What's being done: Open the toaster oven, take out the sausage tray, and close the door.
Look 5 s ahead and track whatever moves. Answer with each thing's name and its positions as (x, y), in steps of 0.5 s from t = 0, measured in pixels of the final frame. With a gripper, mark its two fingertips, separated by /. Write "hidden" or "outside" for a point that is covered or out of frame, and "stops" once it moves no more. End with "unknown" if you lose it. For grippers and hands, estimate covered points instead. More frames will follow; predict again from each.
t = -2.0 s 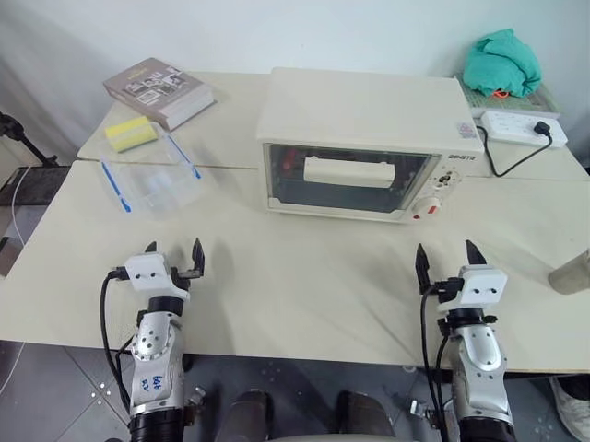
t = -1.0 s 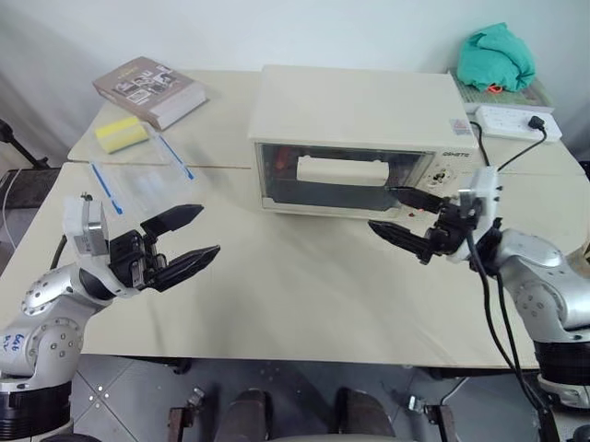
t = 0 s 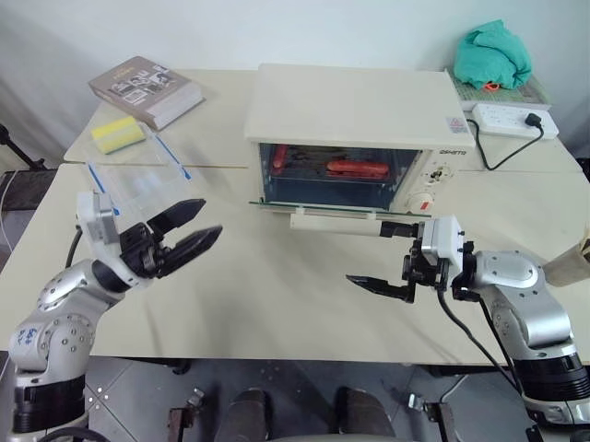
glass oven door with white handle: (337, 211) (337, 183) (337, 178) (337, 178) (337, 178) (336, 189) (330, 215) (330, 227) (325, 239) (319, 245) (316, 248)
metal baking tray: (332, 158) (330, 158) (329, 157) (329, 157) (329, 157) (329, 157) (329, 157) (334, 159) (328, 159) (319, 159) (315, 158)
red sausage: (280, 156) (279, 154) (278, 154) (278, 154) (278, 154) (278, 154) (278, 154) (283, 155) (277, 155) (268, 155) (265, 155)
red sausage: (358, 168) hidden hidden hidden hidden (356, 166) (355, 169) (360, 170) (355, 169) (345, 168) (341, 168)
left gripper: (206, 201)/(222, 227) (252, 168)/(257, 177) (238, 173)/(246, 184) (210, 194)/(228, 212) (182, 215)/(209, 240) (189, 203)/(216, 228) (234, 158)/(242, 165) (274, 194)/(276, 200) (255, 216)/(266, 230) (226, 227)/(248, 253) (212, 230)/(241, 259)
right gripper: (346, 276)/(361, 227) (347, 275)/(361, 230) (349, 263)/(365, 219) (350, 242)/(369, 200) (351, 222)/(372, 180) (346, 245)/(365, 197) (341, 289)/(355, 235) (353, 303)/(362, 253) (356, 259)/(362, 226) (334, 190)/(337, 178) (322, 167)/(324, 163)

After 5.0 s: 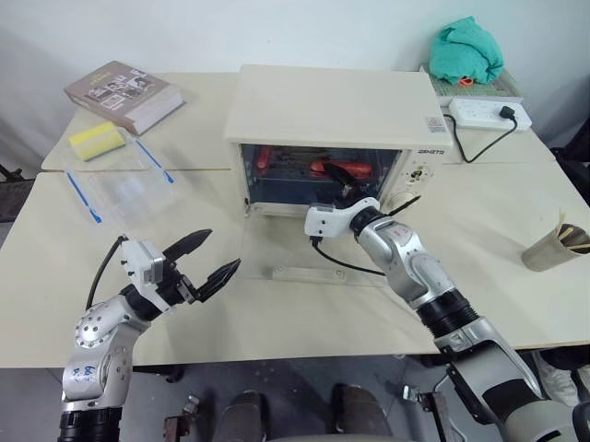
metal baking tray: (315, 158) (315, 158) (313, 157) (309, 171) (315, 202) (324, 219) (326, 229) (320, 231) (315, 234) (311, 234) (310, 234)
red sausage: (265, 155) (265, 155) (263, 154) (258, 167) (265, 196) (269, 216) (267, 228) (259, 232) (252, 236) (254, 237) (269, 236)
red sausage: (341, 168) (341, 168) (339, 168) (337, 183) (347, 220) (357, 235) (360, 245) (356, 247) (352, 248) stops
left gripper: (212, 230)/(241, 259) (212, 229)/(241, 258) (212, 229)/(241, 258) (214, 221)/(242, 250) (205, 225)/(231, 256) (206, 227)/(228, 251) (214, 227)/(229, 236) (227, 227)/(239, 234) (241, 227)/(249, 231) (244, 229)/(245, 235) (256, 233)/(254, 240)
right gripper: (322, 167)/(324, 163) (320, 173)/(323, 169) (318, 176)/(321, 172) (316, 194)/(318, 190) (327, 233)/(326, 226) (337, 249)/(336, 243) (338, 259)/(336, 253) (334, 262)/(332, 255) (331, 264)/(329, 258) stops

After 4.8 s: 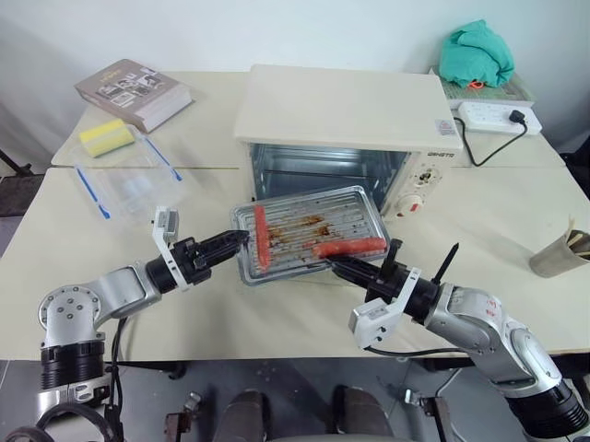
glass oven door with white handle: (324, 248) (324, 248) (324, 248) (324, 248) (324, 248) (324, 248) (326, 243) (331, 205) (335, 181) stops
metal baking tray: (310, 234) (310, 234) (312, 239) (284, 240) (227, 261) (177, 263) (153, 262) (162, 262) (221, 271) (285, 281) (317, 287)
red sausage: (262, 237) (279, 235) (290, 243) (263, 249) (212, 273) (164, 288) (143, 289) (150, 286) (201, 288) (266, 294) (304, 299)
red sausage: (349, 247) (349, 247) (352, 253) (322, 241) (272, 255) (219, 250) (190, 244) (198, 247) (256, 273) (317, 295) (348, 310)
left gripper: (249, 233)/(247, 239) (267, 234)/(265, 241) (272, 242)/(268, 248) (251, 250)/(249, 255) (196, 277)/(196, 284) (152, 291)/(155, 297) (130, 293)/(135, 298) (138, 288)/(142, 294) (188, 285)/(188, 291) (245, 281)/(243, 287) (276, 279)/(273, 285)
right gripper: (329, 263)/(325, 257) (329, 263)/(325, 257) (332, 271)/(327, 264) (328, 316)/(327, 273) (375, 291)/(391, 244) (397, 275)/(401, 260) (391, 264)/(391, 261) (389, 228)/(390, 224) (392, 247)/(395, 233) (403, 303)/(412, 267) (415, 332)/(432, 281)

